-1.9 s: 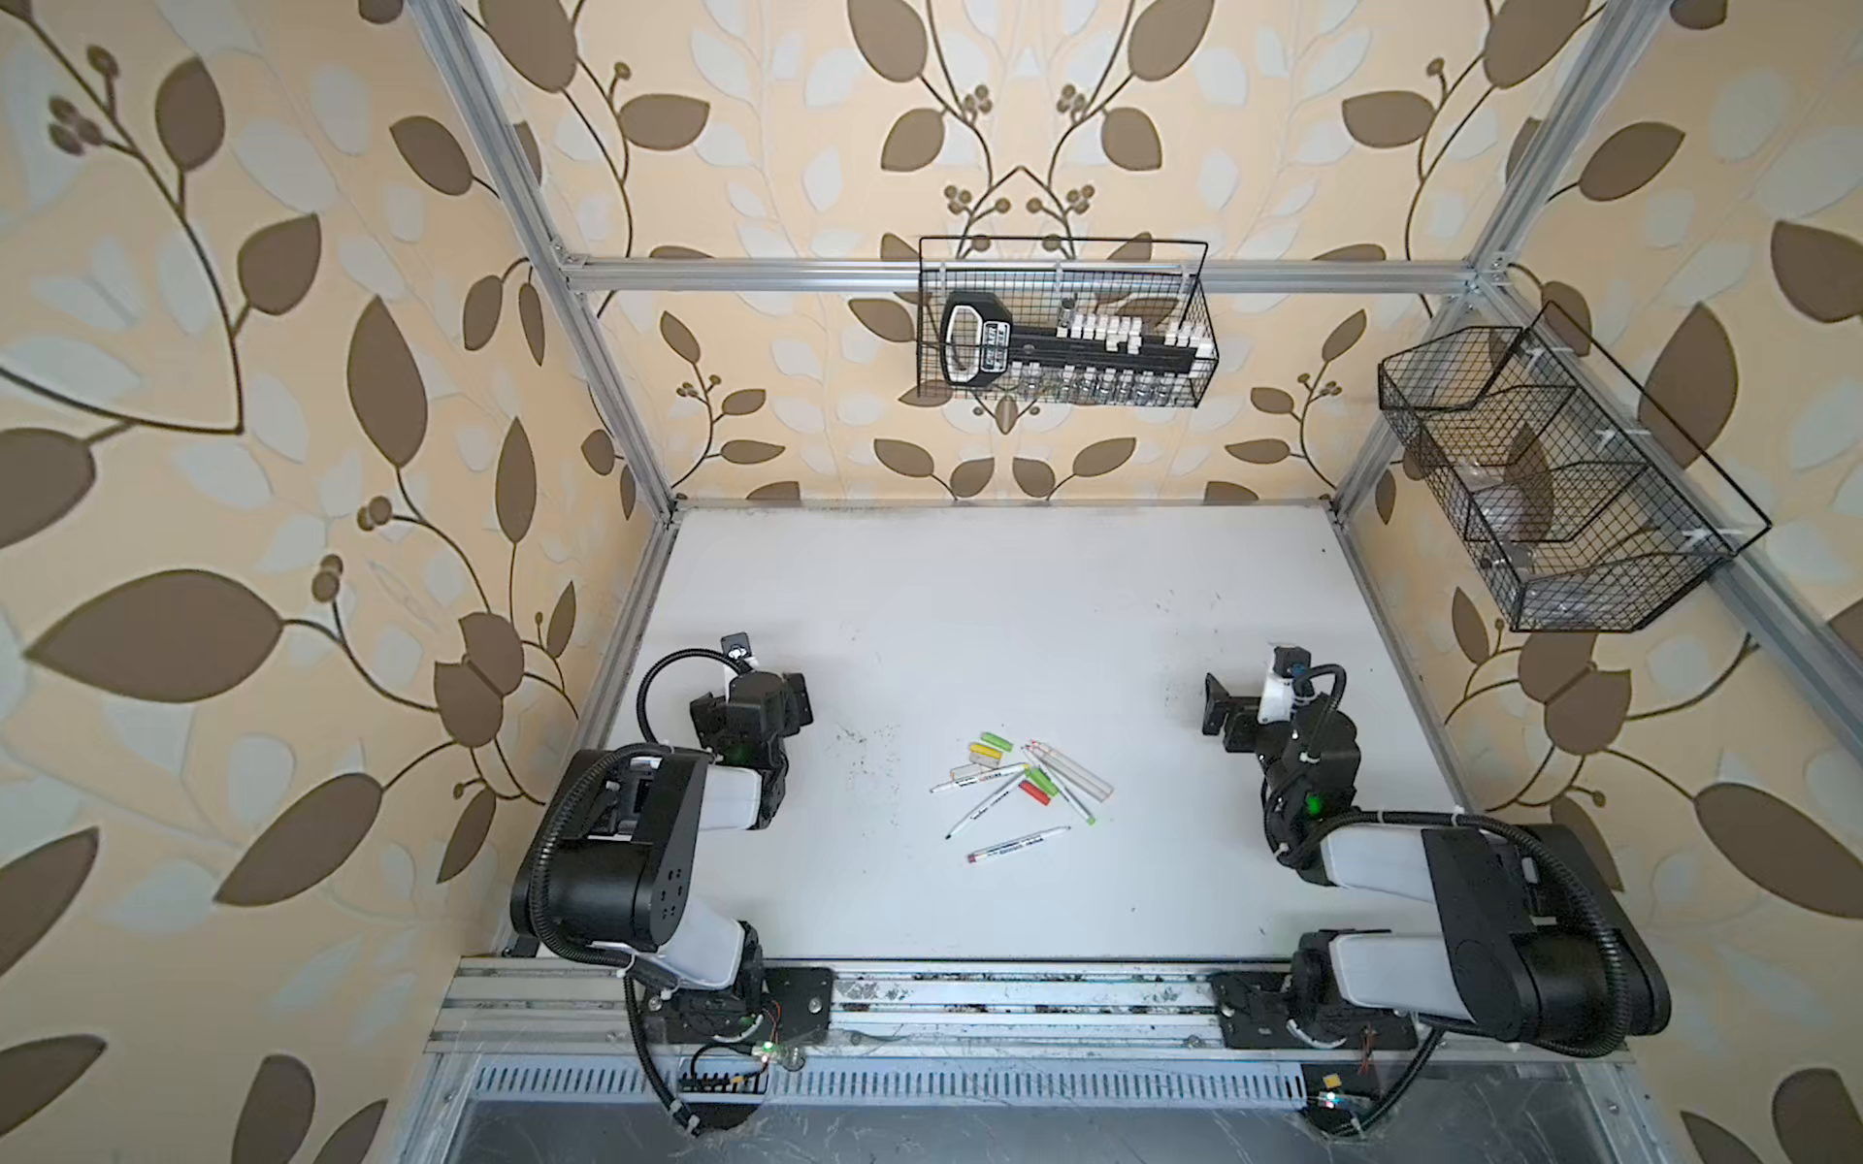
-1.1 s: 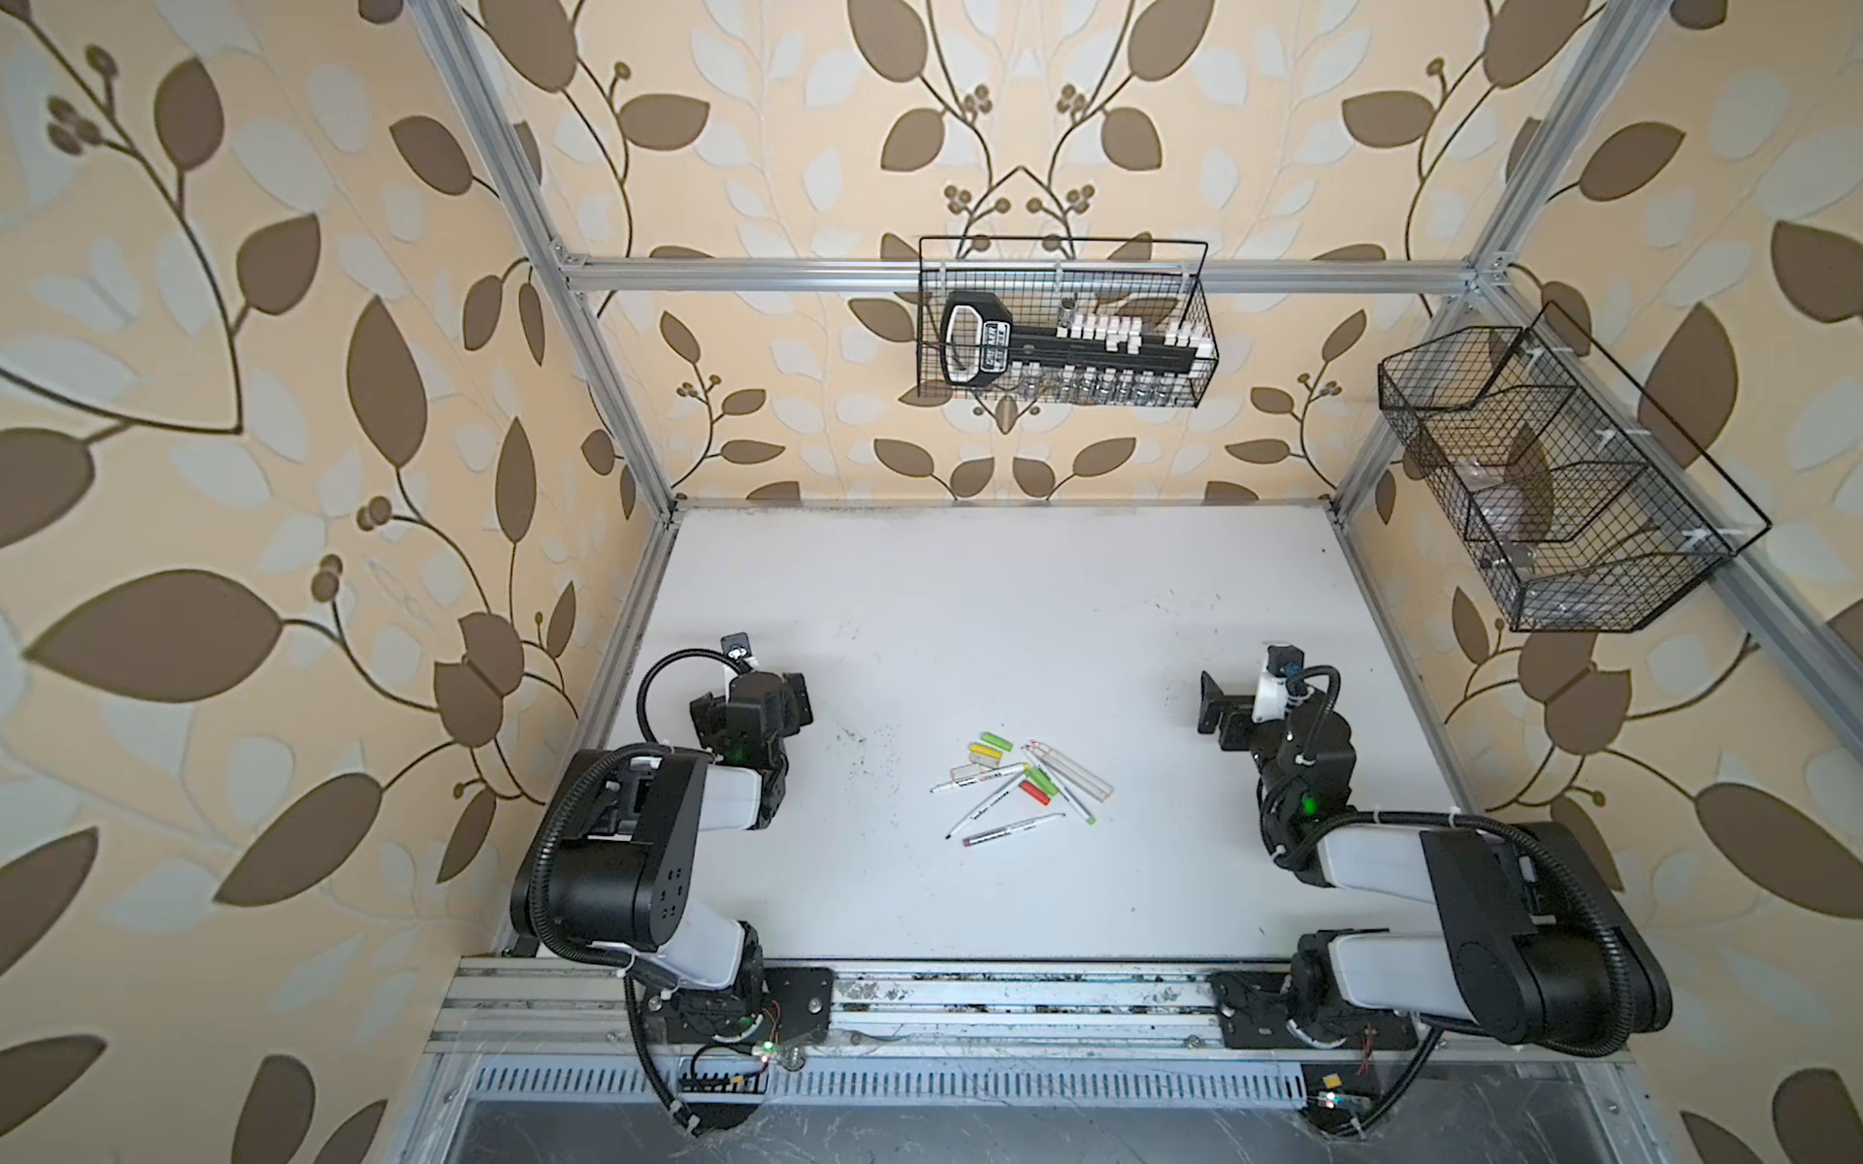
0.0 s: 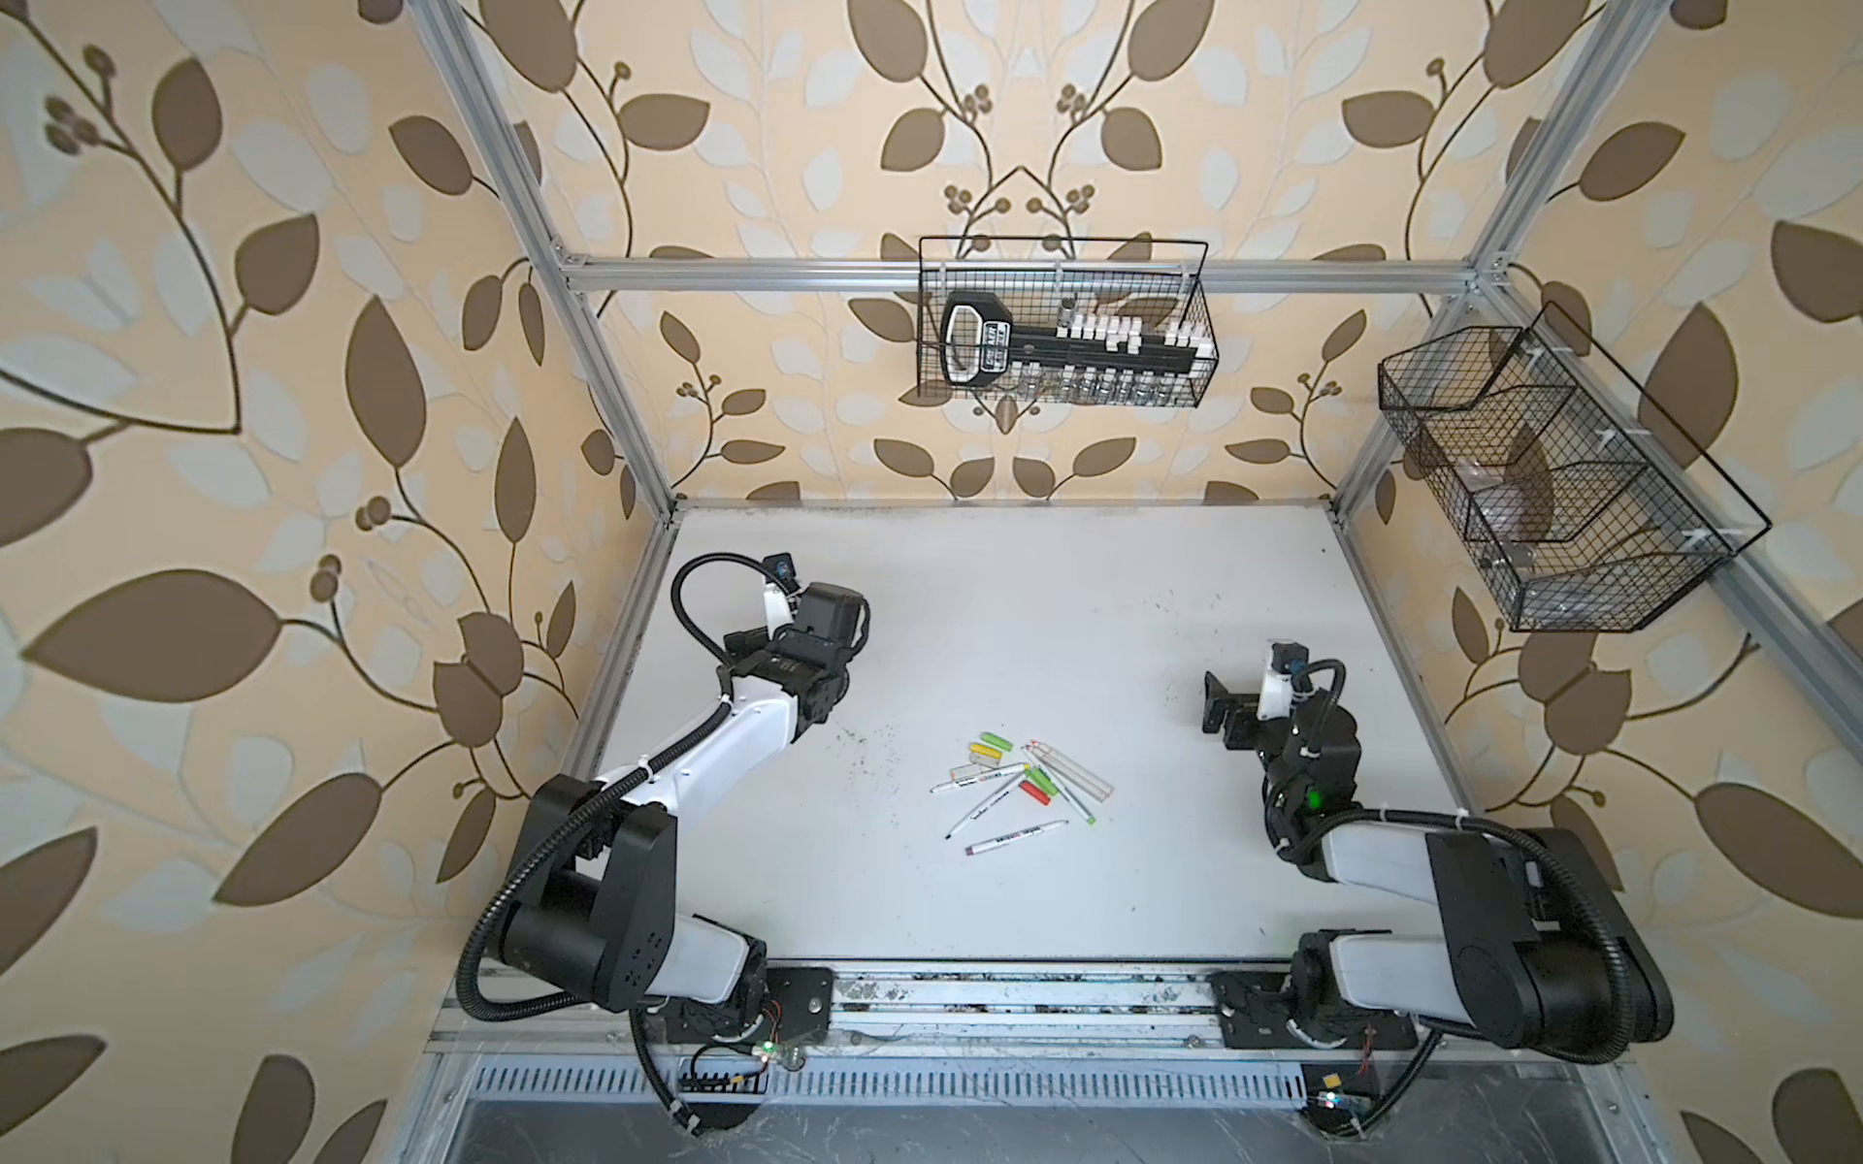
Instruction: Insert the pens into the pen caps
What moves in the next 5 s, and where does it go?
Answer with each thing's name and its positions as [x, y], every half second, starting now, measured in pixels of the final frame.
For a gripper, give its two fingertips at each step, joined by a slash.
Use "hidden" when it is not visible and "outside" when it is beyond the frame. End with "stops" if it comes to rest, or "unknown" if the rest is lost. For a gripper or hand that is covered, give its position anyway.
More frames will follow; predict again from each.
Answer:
white pen with red tip: [1016, 835] [1016, 835] [1016, 835] [1016, 835] [1016, 835] hidden hidden hidden [934, 760] [910, 766] [903, 767]
robot's left gripper: [741, 642]/[814, 625] [828, 691]/[903, 690] [934, 777]/[996, 802] [986, 816]/[1016, 846] [993, 821]/[1016, 849] [1008, 835]/[1019, 849] [1032, 854]/[1034, 859] [991, 809]/[994, 813] [923, 763]/[927, 765] [900, 774]/[904, 776] [896, 774]/[900, 775]
robot's right gripper: [1208, 675]/[1279, 675] [1123, 643]/[1192, 634] [1086, 762]/[1151, 743] [1114, 753]/[1178, 742] [1115, 751]/[1177, 740] [1116, 748]/[1179, 737] [1125, 740]/[1187, 731] [1112, 749]/[1172, 734] [1051, 808]/[1080, 791] [1015, 793]/[1035, 779] [1014, 795]/[1030, 783]

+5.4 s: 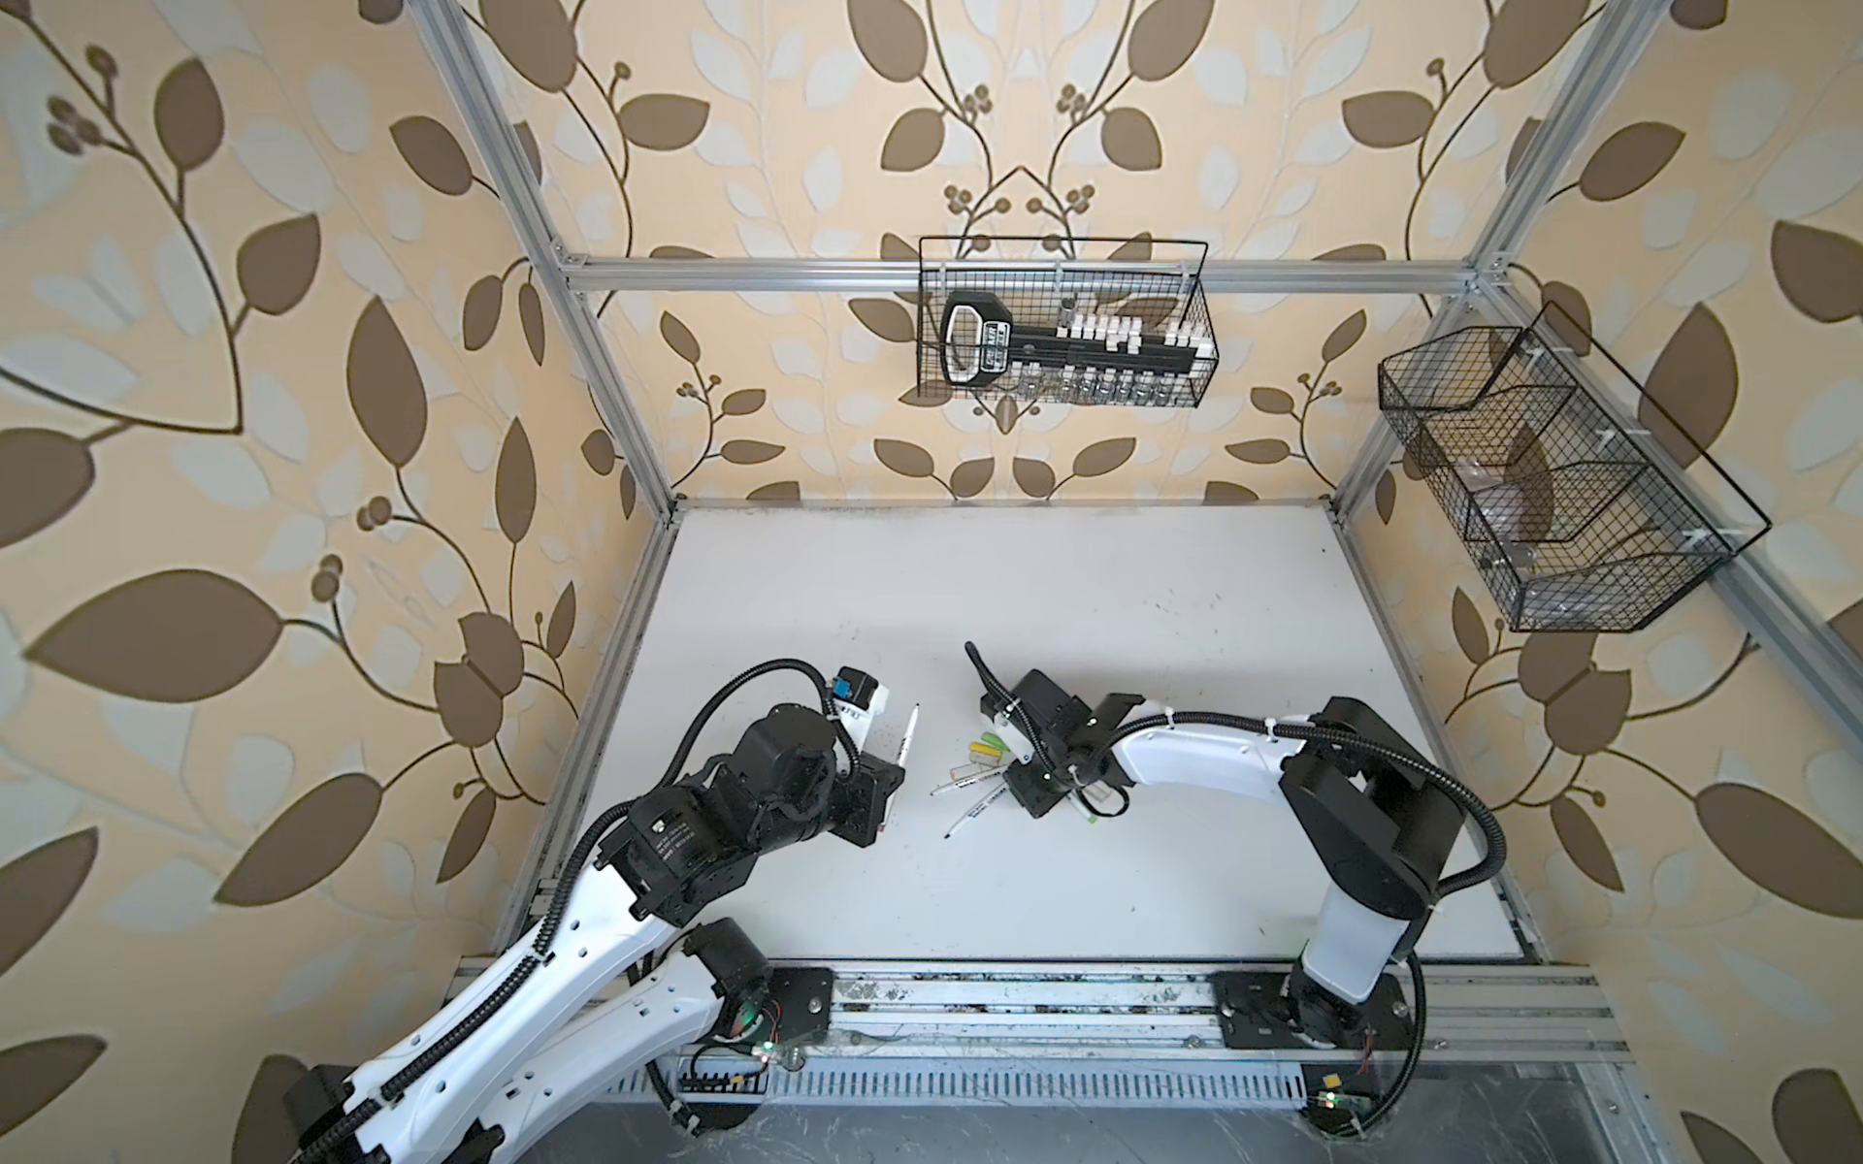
white pen with red tip: [897, 768] [922, 780] [947, 791] [967, 800] [958, 786] [952, 783] [950, 783] [948, 782] [945, 780] [937, 783] [929, 781]
red pen cap: hidden hidden hidden [1039, 703] [996, 695] [981, 707] [976, 707] [971, 708] [960, 713] [951, 719] [943, 723]
robot's left gripper: [896, 774]/[900, 776] [895, 774]/[899, 776] [934, 787]/[937, 789] [965, 805]/[969, 806] [955, 791]/[958, 793] [949, 788]/[952, 790] [949, 790]/[952, 792] [945, 787]/[949, 789] [942, 783]/[945, 784] [933, 782]/[937, 784] [926, 773]/[930, 775]
robot's right gripper: [1020, 790]/[1029, 782] [1027, 790]/[1032, 784] [1034, 763]/[1038, 760] [1033, 682]/[1036, 682] [996, 676]/[998, 676] [980, 686]/[982, 686] [975, 684]/[977, 685] [969, 687]/[971, 688] [958, 693]/[960, 694] [950, 698]/[952, 698] [945, 701]/[947, 701]

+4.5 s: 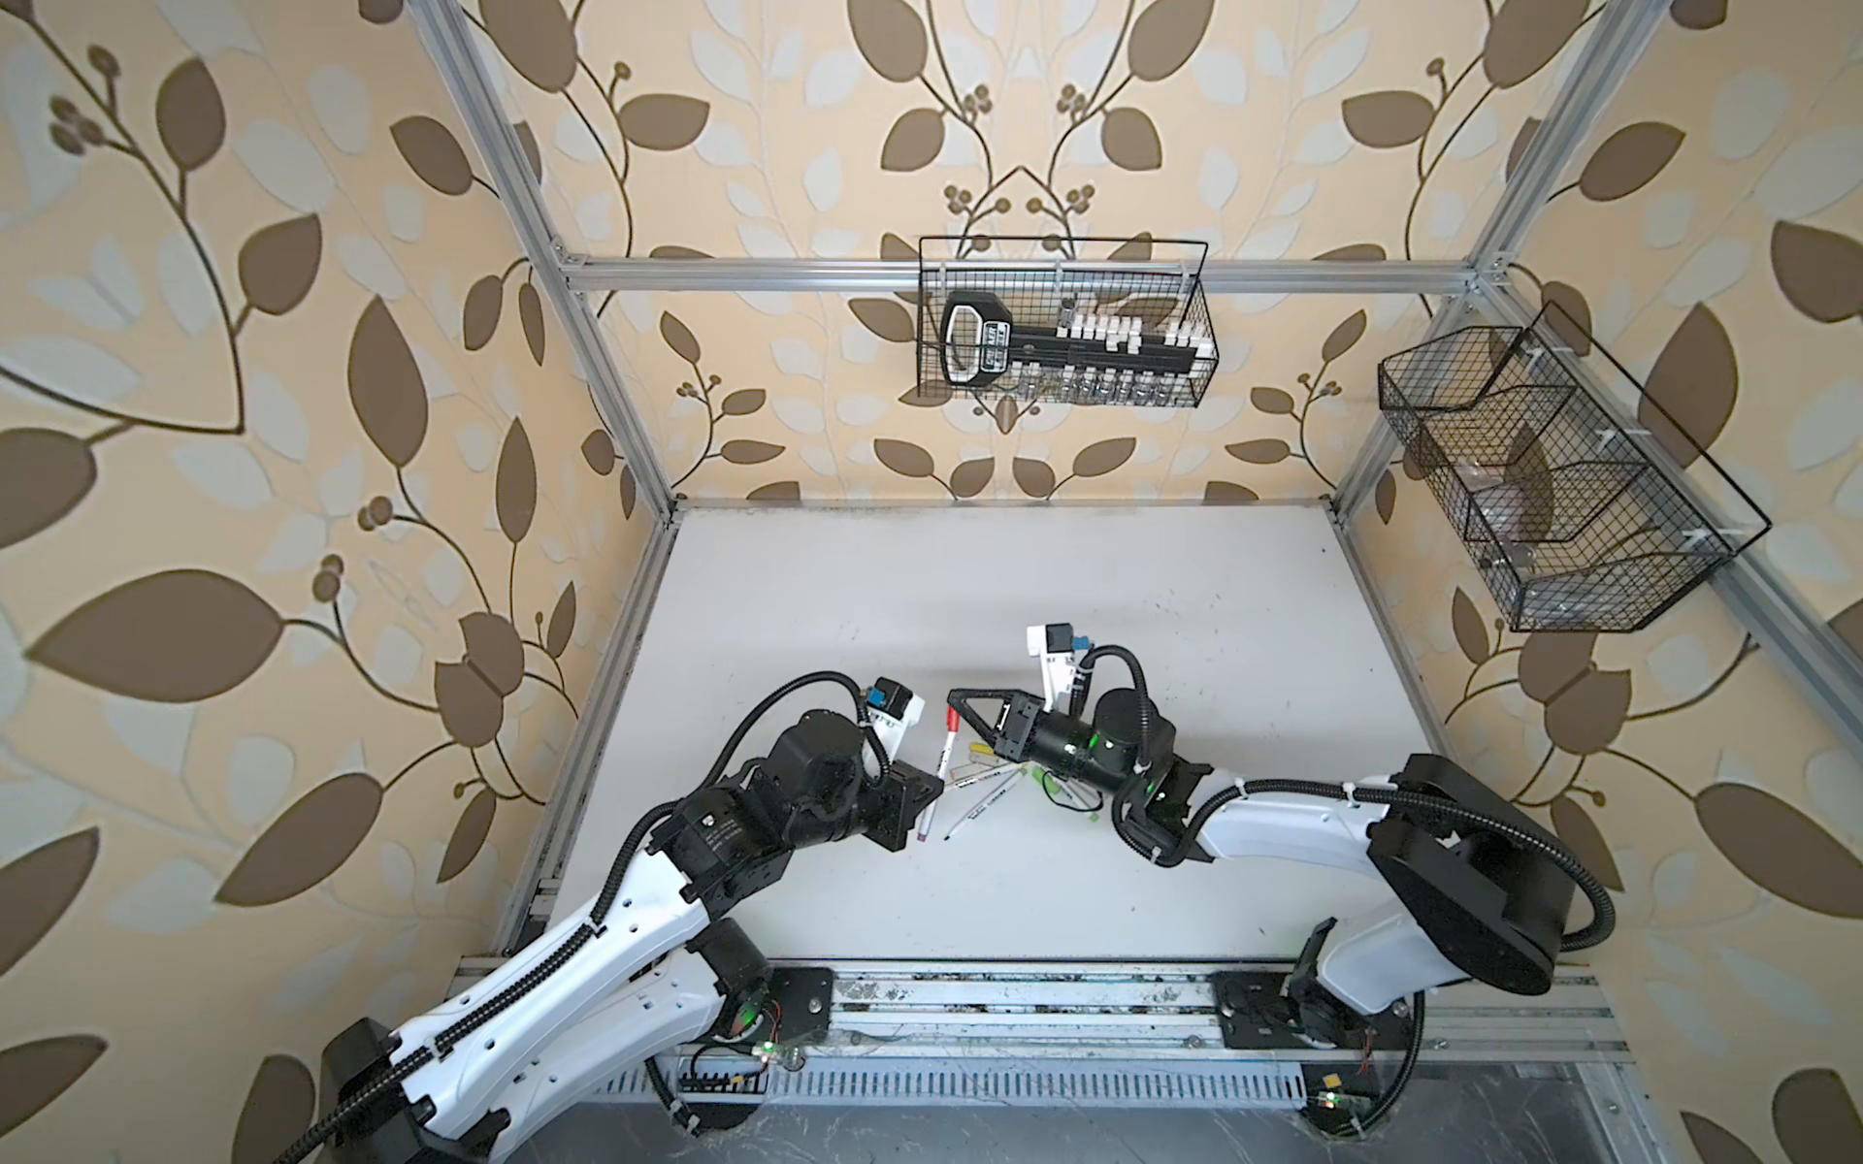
white pen with red tip: [937, 783] [929, 781] [926, 780] [926, 810] [943, 802] [956, 785] [964, 772] [969, 782] [975, 791] [1064, 735] [1159, 693]
red pen cap: [952, 719] [944, 723] [938, 725] hidden hidden hidden [970, 709] [978, 721] [992, 735] [1076, 686] [1162, 650]
robot's left gripper: [934, 782]/[938, 784] [926, 774]/[930, 775] [923, 770]/[926, 772] [934, 760]/[936, 761] [933, 734]/[951, 742] [933, 776]/[974, 793] [972, 789]/[976, 791] [971, 798]/[976, 800] [974, 812]/[978, 815] [953, 743]/[1003, 783] [927, 760]/[982, 795]
robot's right gripper: [951, 698]/[952, 698] [945, 701]/[947, 701] [938, 705]/[940, 706] [933, 731]/[935, 731] [941, 743]/[943, 743] [966, 699]/[968, 700] [970, 686]/[972, 686] [976, 703]/[978, 702] [993, 722]/[995, 722] [1049, 677]/[1051, 677] [1162, 632]/[1166, 632]

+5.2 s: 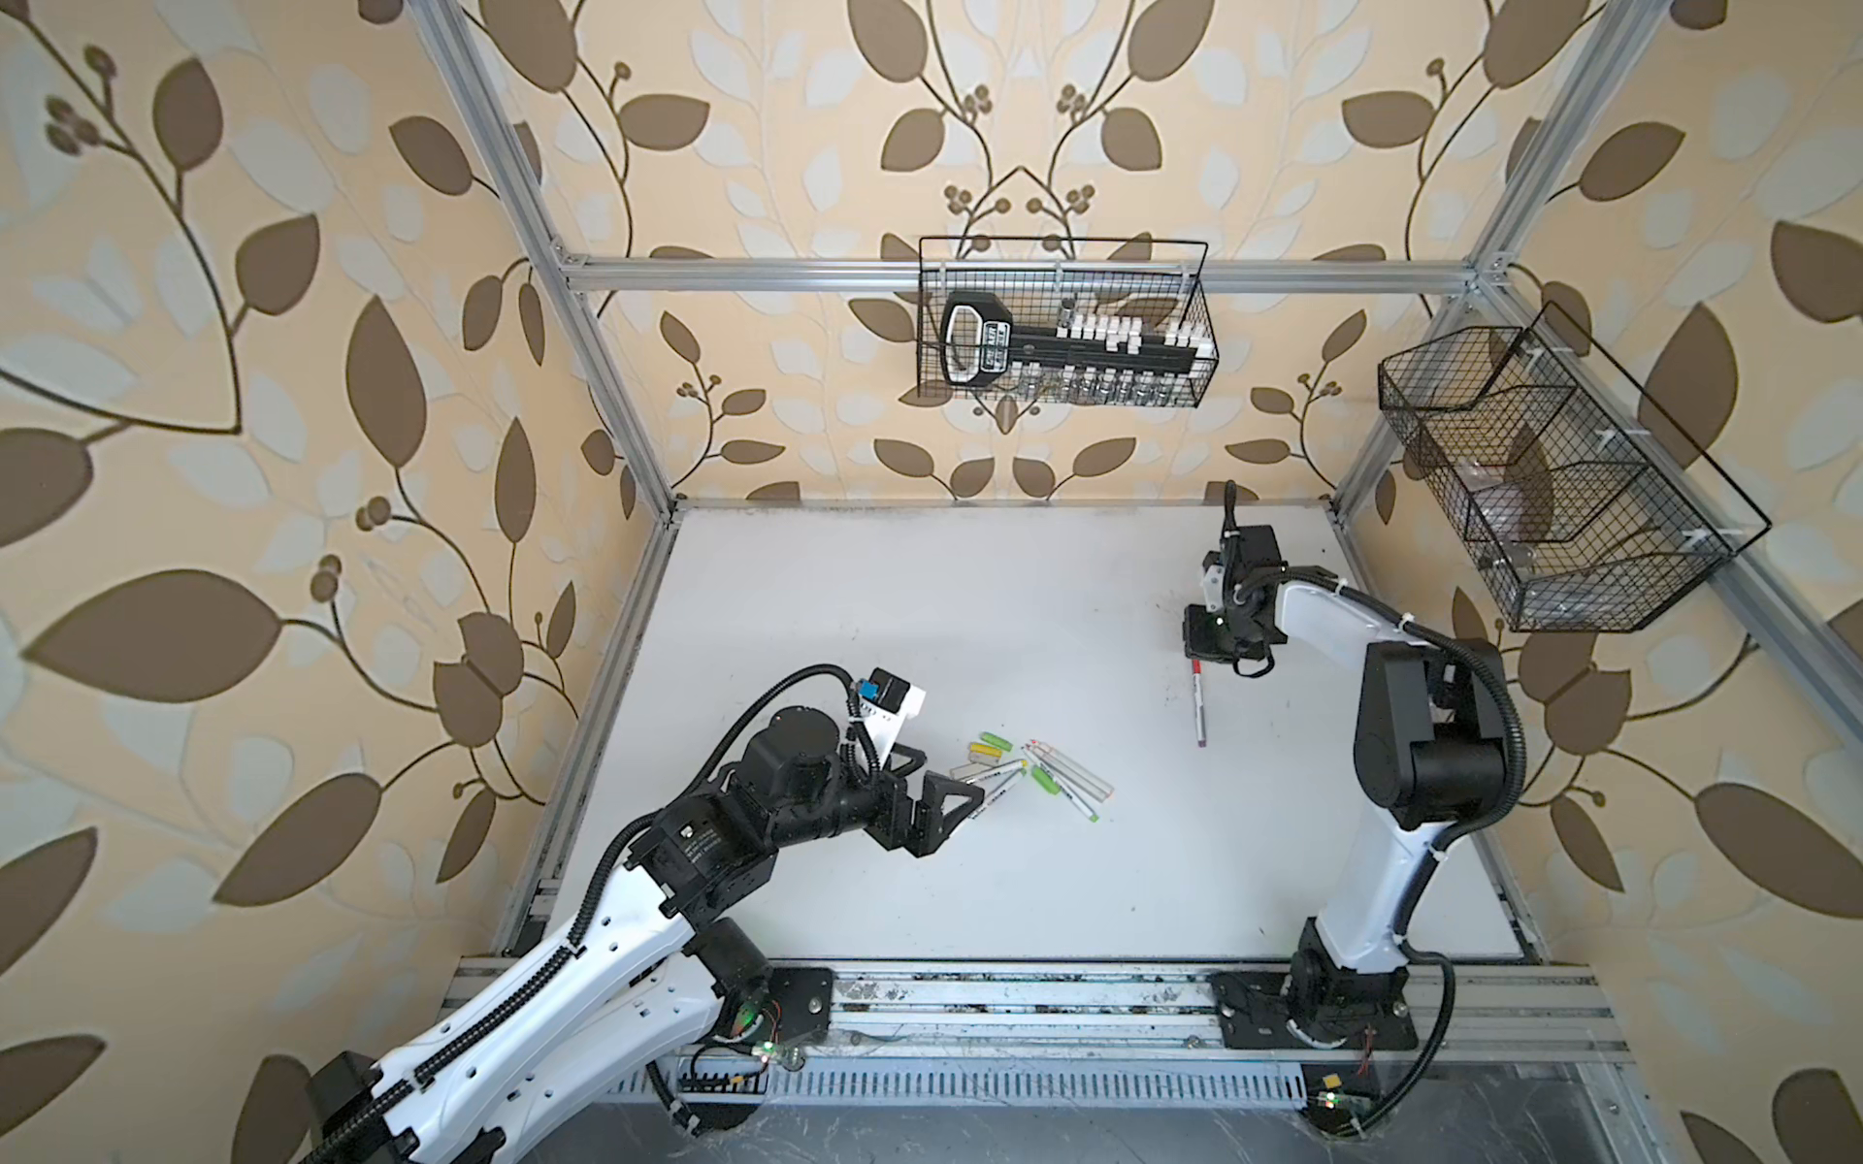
white pen with green tip: [984, 806] [984, 806] [984, 806] [984, 806] [984, 806] [984, 806] [991, 815] [998, 840] [981, 848] [955, 831] [945, 826]
robot's left gripper: [926, 759]/[980, 794] [932, 758]/[987, 789] [918, 754]/[980, 774] [880, 754]/[949, 764] [920, 808]/[975, 820] [968, 807]/[1017, 826] [997, 804]/[1021, 816] [1025, 836]/[1028, 839] [967, 812]/[1014, 857] [883, 743]/[957, 777] [836, 759]/[912, 784]
robot's right gripper: [1192, 650]/[1196, 651] [1196, 659]/[1214, 662] [1125, 675]/[1178, 670] [1047, 776]/[1087, 755] [1062, 776]/[1090, 763] [1076, 760]/[1103, 750] [1085, 760]/[1111, 750] [1085, 772]/[1110, 762] [1063, 802]/[1092, 785] [977, 824]/[1004, 791] [932, 835]/[955, 800]

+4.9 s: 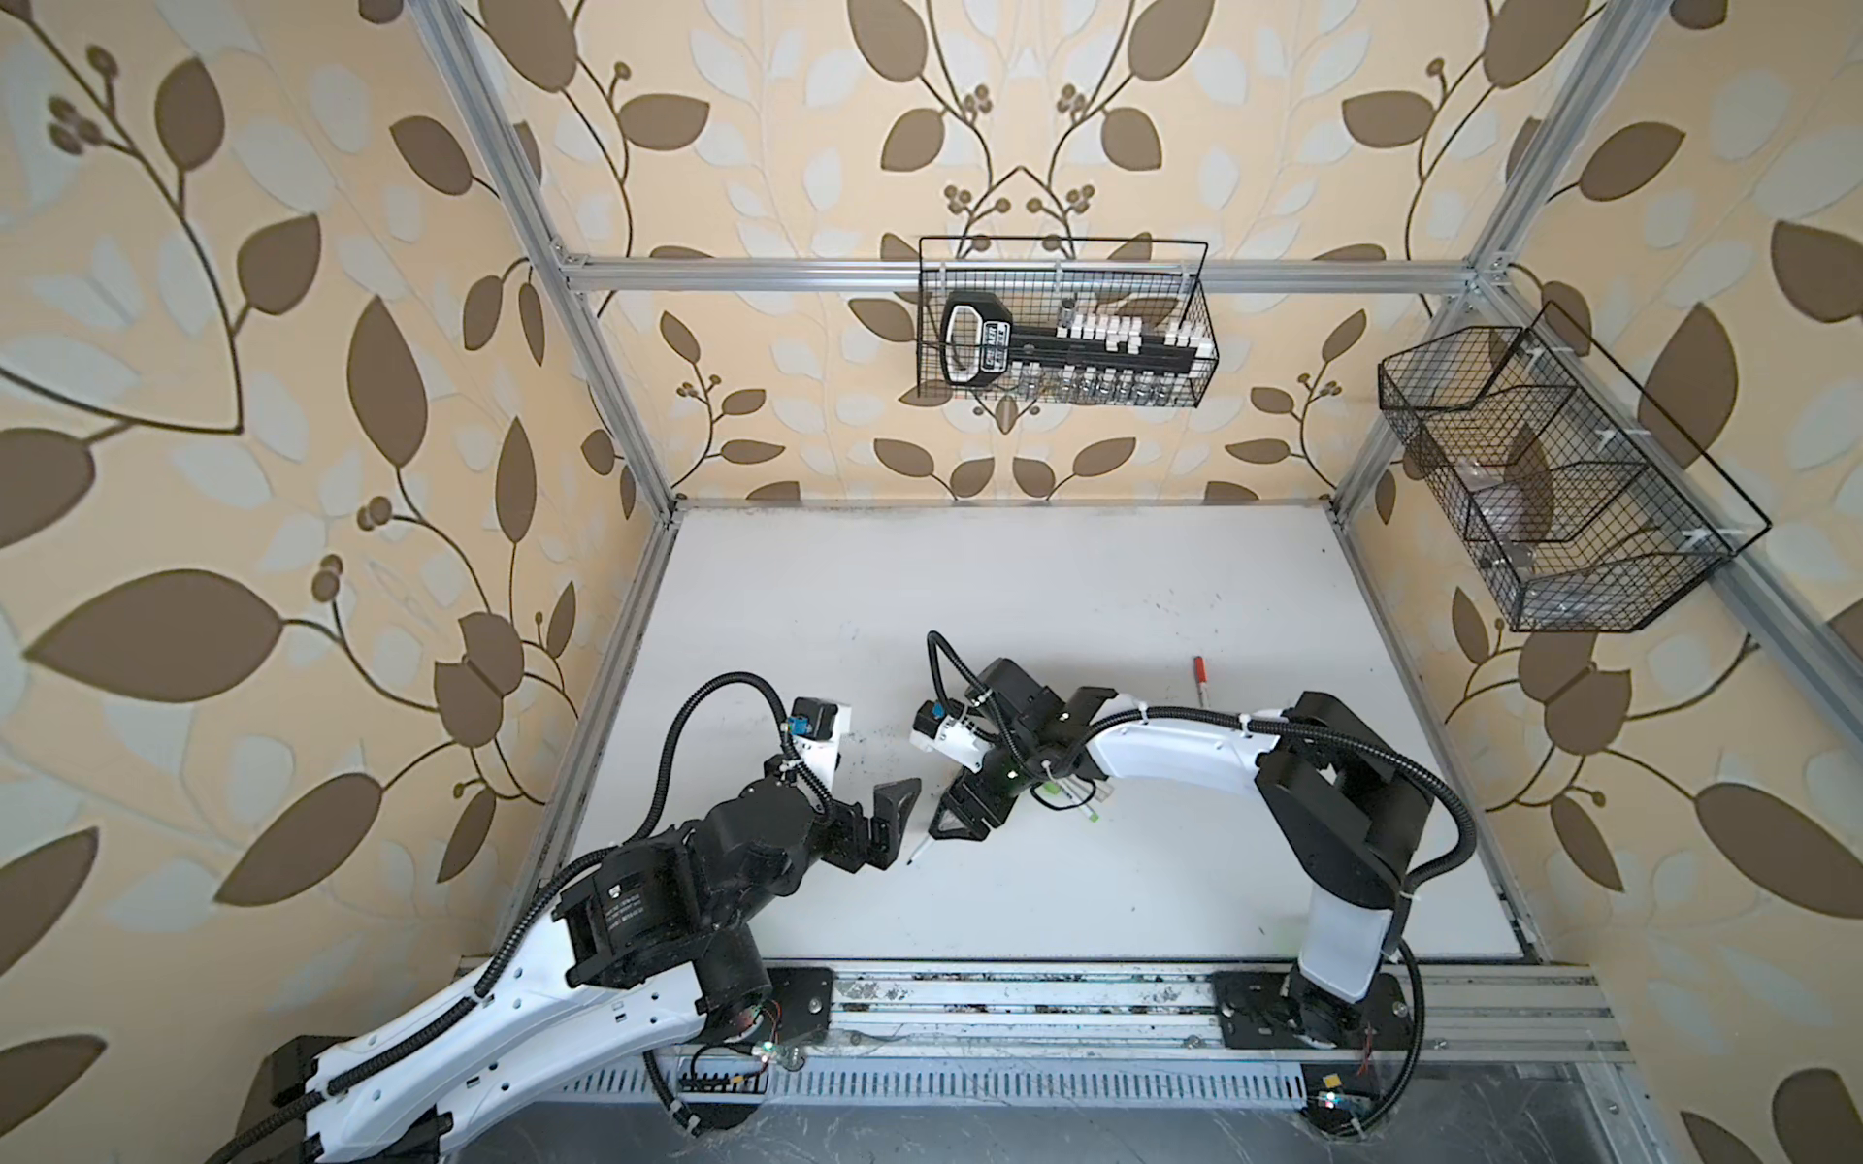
white pen with green tip: [943, 824] [952, 838] [964, 870] [983, 858] [1003, 846] [1087, 770] [1130, 730] stops
robot's left gripper: [842, 759]/[917, 786] [835, 762]/[910, 786] [842, 765]/[917, 789] [838, 765]/[913, 790] [841, 758]/[917, 785] [908, 763]/[981, 795] [983, 768]/[1030, 787] [1041, 778]/[1063, 781] [1027, 774]/[1048, 772] [1030, 774]/[1049, 772] [1027, 788]/[1046, 788]
robot's right gripper: [933, 833]/[956, 797] [939, 843]/[961, 805] [977, 884]/[993, 829] [989, 892]/[993, 876] [1000, 878]/[1002, 873] [1096, 771]/[1099, 770] [1132, 745]/[1135, 744] stops

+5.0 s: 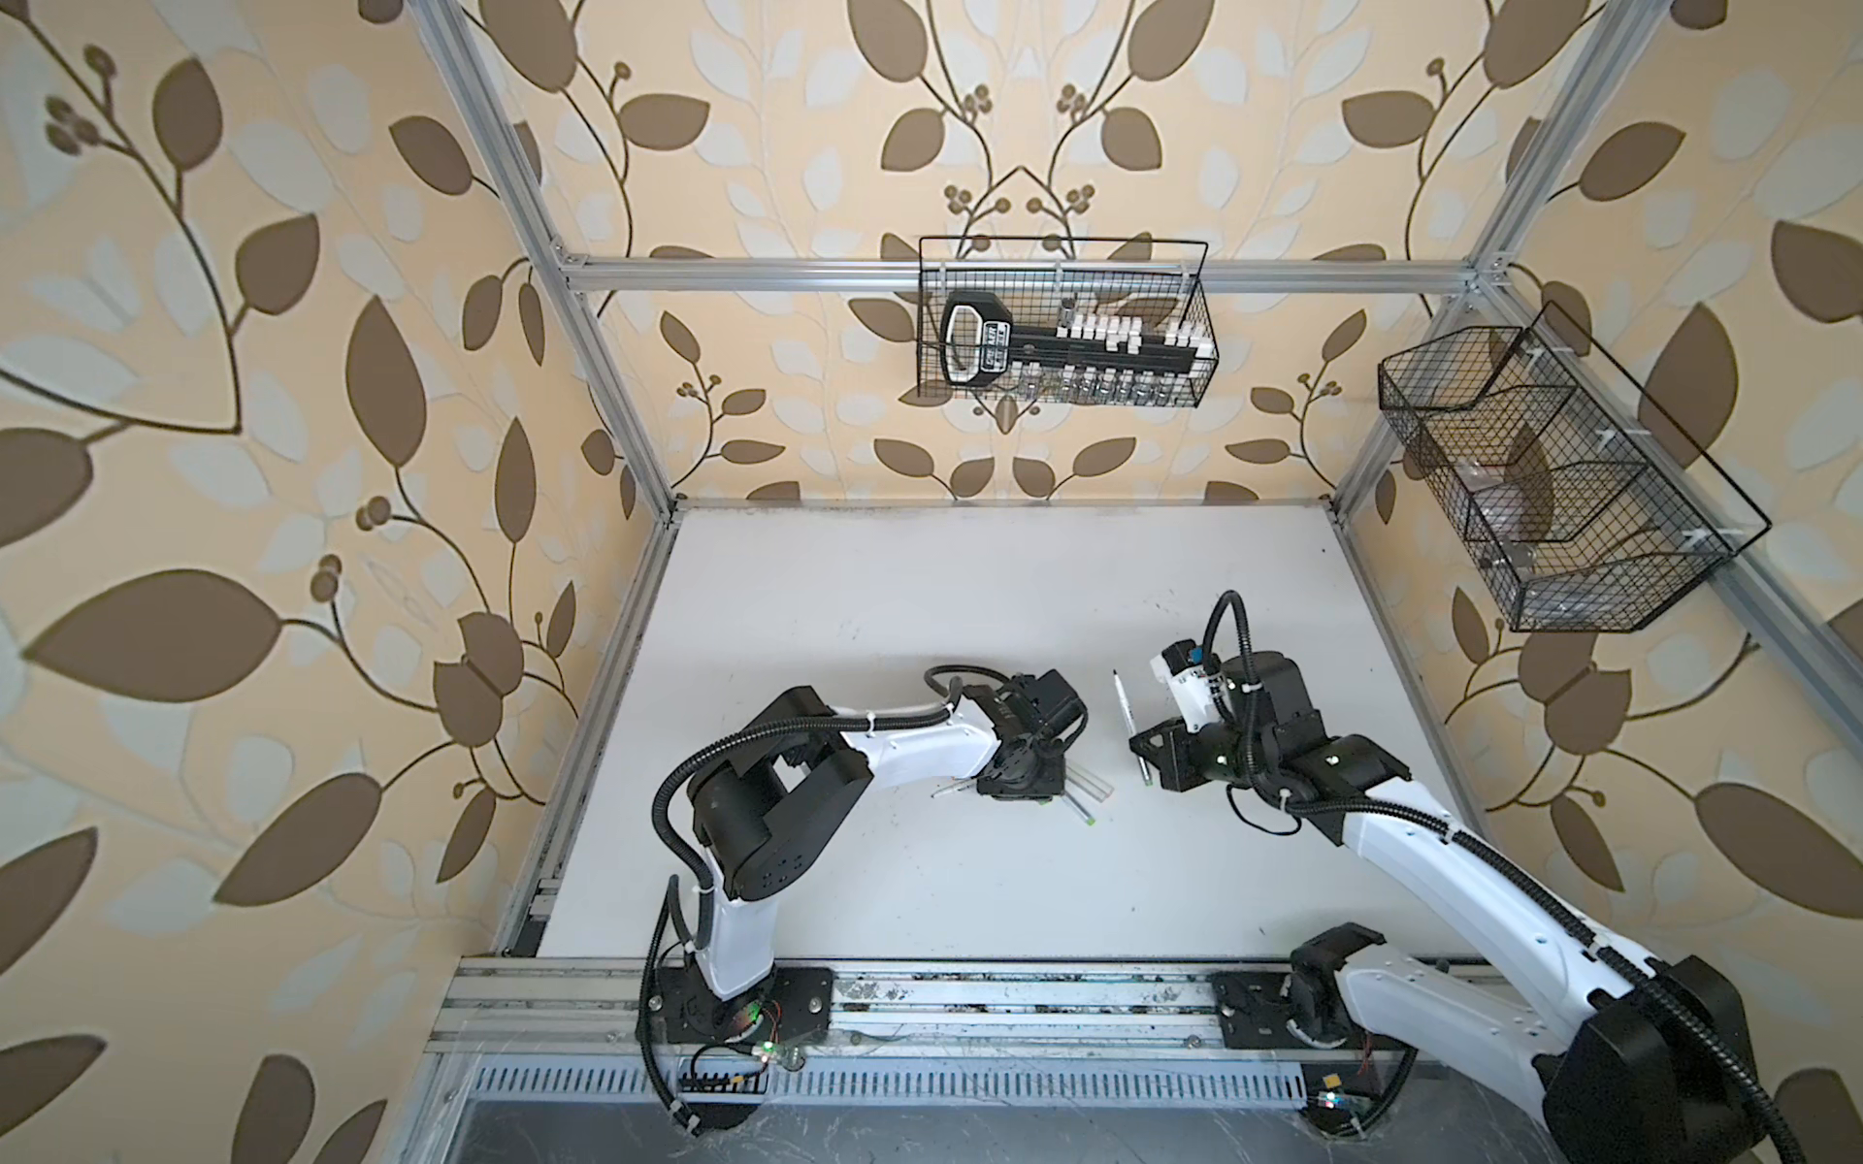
white pen with green tip: [1132, 725] [1132, 725] [1132, 725] [1137, 723] [1143, 722] [1102, 747] [1022, 805] [981, 818] [960, 817] stops
robot's left gripper: [1027, 787]/[1046, 788] [1021, 794]/[1034, 795] [1023, 796]/[1037, 799] [1039, 801]/[1051, 805] [1041, 800]/[1048, 802] [1004, 788]/[1010, 788] [961, 750]/[966, 749] [935, 745]/[939, 745] stops
robot's right gripper: [1133, 744]/[1135, 743] [1133, 743]/[1135, 742] [1132, 742]/[1135, 741] [1142, 739]/[1144, 738] [1146, 739]/[1149, 739] [1108, 762]/[1110, 761] [1021, 833]/[1023, 831] [986, 837]/[988, 836] [962, 833]/[964, 832] stops

